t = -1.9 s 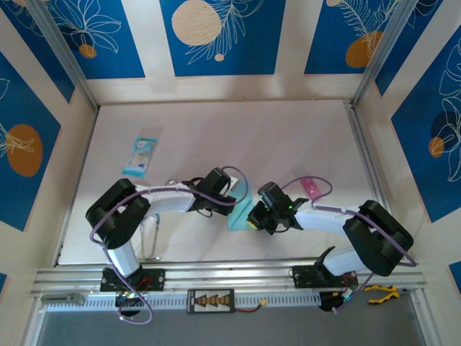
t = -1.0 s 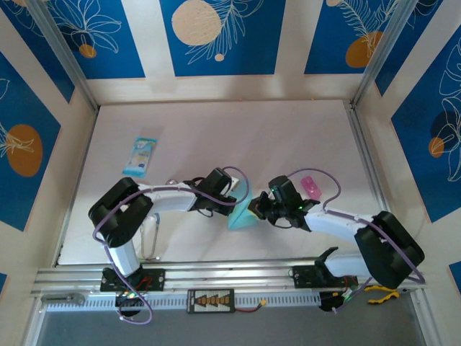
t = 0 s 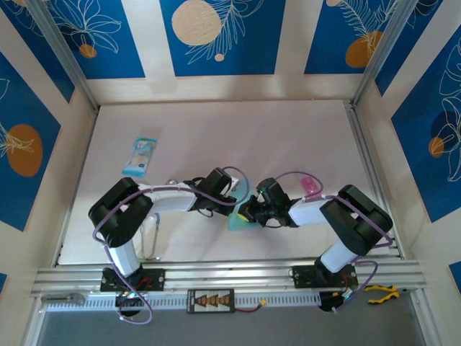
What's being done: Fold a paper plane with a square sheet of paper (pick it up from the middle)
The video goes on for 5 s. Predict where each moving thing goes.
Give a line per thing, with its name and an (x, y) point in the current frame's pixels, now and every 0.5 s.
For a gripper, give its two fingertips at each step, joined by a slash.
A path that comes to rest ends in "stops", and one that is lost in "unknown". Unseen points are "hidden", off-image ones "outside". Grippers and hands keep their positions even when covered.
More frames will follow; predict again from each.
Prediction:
robot's left gripper: (231, 207)/(231, 207) (231, 207)/(231, 207) (231, 207)/(231, 207) (231, 207)/(231, 207) (231, 207)/(231, 207) (231, 207)/(231, 207) (231, 207)/(231, 207) (226, 199)/(233, 201) (240, 210)/(241, 210) (243, 218)/(243, 218) (243, 220)/(243, 220)
robot's right gripper: (239, 213)/(239, 213) (241, 208)/(241, 208) (244, 206)/(244, 206) (247, 204)/(247, 204) (256, 200)/(256, 200) (250, 199)/(250, 199) (246, 206)/(246, 207) stops

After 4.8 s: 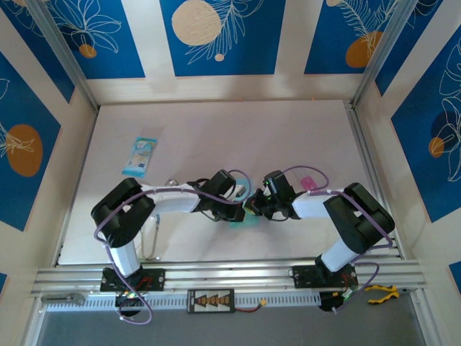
robot's left gripper: (243, 220)/(243, 220) (240, 223)/(240, 223) (239, 224)/(239, 224) (234, 229)/(234, 229) (243, 213)/(243, 213) (236, 221)/(237, 221) stops
robot's right gripper: (247, 206)/(247, 206) (247, 206)/(247, 206) (247, 206)/(247, 207) (247, 206)/(247, 207) (247, 206)/(247, 207) (247, 206)/(247, 207) (242, 210)/(242, 210) (246, 207)/(246, 207) (257, 197)/(257, 197) (251, 202)/(251, 202) (251, 203)/(251, 203)

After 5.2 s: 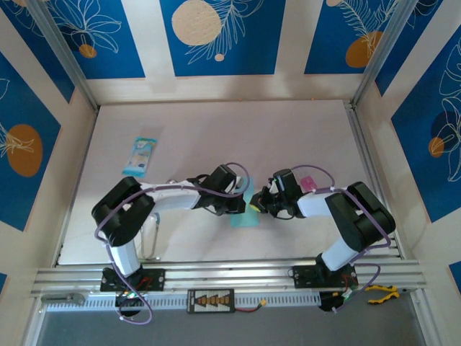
robot's left gripper: (244, 211)/(244, 211) (238, 218)/(238, 218) (226, 227)/(227, 227) (238, 212)/(238, 212) (234, 220)/(235, 220) (235, 219)/(235, 219) (235, 219)/(235, 219) (234, 201)/(235, 201) (231, 207)/(232, 207) stops
robot's right gripper: (251, 203)/(251, 204) (251, 204)/(251, 204) (251, 204)/(251, 204) (251, 203)/(251, 204) (246, 203)/(246, 203) (247, 205)/(247, 205) (259, 194)/(259, 194) (257, 210)/(259, 212) (255, 218)/(258, 220) (248, 221)/(253, 224) (239, 211)/(248, 217)

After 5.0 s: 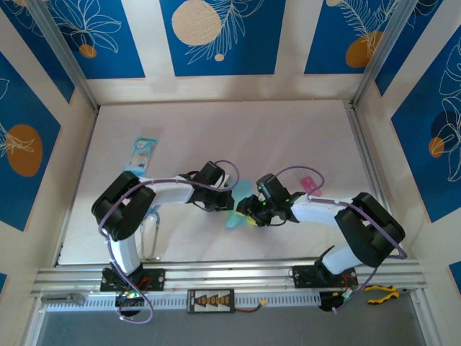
light blue paper sheet: (240, 204) (240, 204) (240, 205) (238, 204) (251, 201) (267, 197) (249, 204) (243, 206) stops
robot's left gripper: (232, 209)/(233, 209) (232, 209)/(233, 209) (231, 209)/(232, 209) (228, 205)/(231, 205) (209, 194)/(217, 194) (182, 200)/(191, 199) (165, 202)/(175, 200) (194, 202)/(202, 199) (213, 201)/(220, 198) (224, 208)/(231, 205) (226, 210)/(232, 207)
robot's right gripper: (239, 211)/(248, 218) (242, 201)/(250, 207) (244, 198)/(249, 203) (245, 200)/(246, 201) (252, 187)/(252, 188) (271, 183)/(272, 183) (231, 202)/(237, 199) (255, 195)/(257, 196) (251, 202)/(251, 202) stops

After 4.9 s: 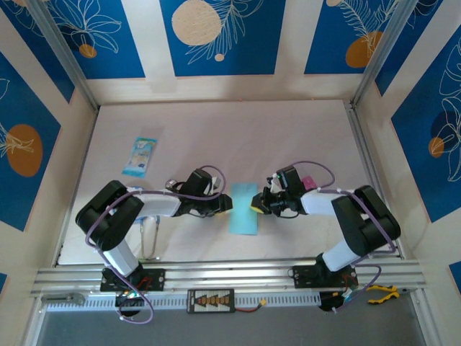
light blue paper sheet: (243, 209) (244, 209) (243, 209) (243, 209) (243, 209) (244, 209) (244, 208) (240, 208) (235, 208) stops
robot's left gripper: (226, 210)/(232, 207) (227, 209)/(234, 207) (228, 211)/(235, 208) (229, 211)/(234, 209) (230, 210)/(236, 208) (233, 208)/(238, 206) (234, 207)/(239, 205) (230, 208)/(230, 208) (226, 206)/(227, 206) stops
robot's right gripper: (251, 205)/(252, 206) (254, 210)/(254, 210) (254, 210)/(254, 210) (254, 210)/(254, 210) (254, 210)/(254, 210) (254, 210)/(254, 210) (253, 210)/(254, 210) (249, 205)/(255, 208) (236, 232)/(247, 222) (224, 232)/(233, 220) (227, 228)/(231, 222)

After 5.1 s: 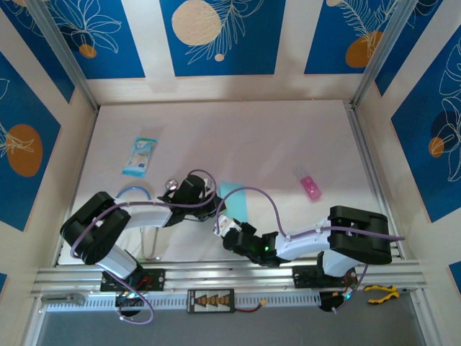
robot's left gripper: (225, 207)/(225, 207) (225, 207)/(225, 207) (223, 208)/(225, 207) (212, 187)/(221, 184) (231, 176)/(236, 175) (230, 188)/(233, 187) stops
robot's right gripper: (227, 228)/(231, 222) (227, 226)/(230, 221) (230, 224)/(230, 224) (235, 214)/(236, 214) (230, 215)/(230, 215) (232, 211)/(232, 211) (237, 205)/(237, 205) (237, 208)/(238, 208) stops

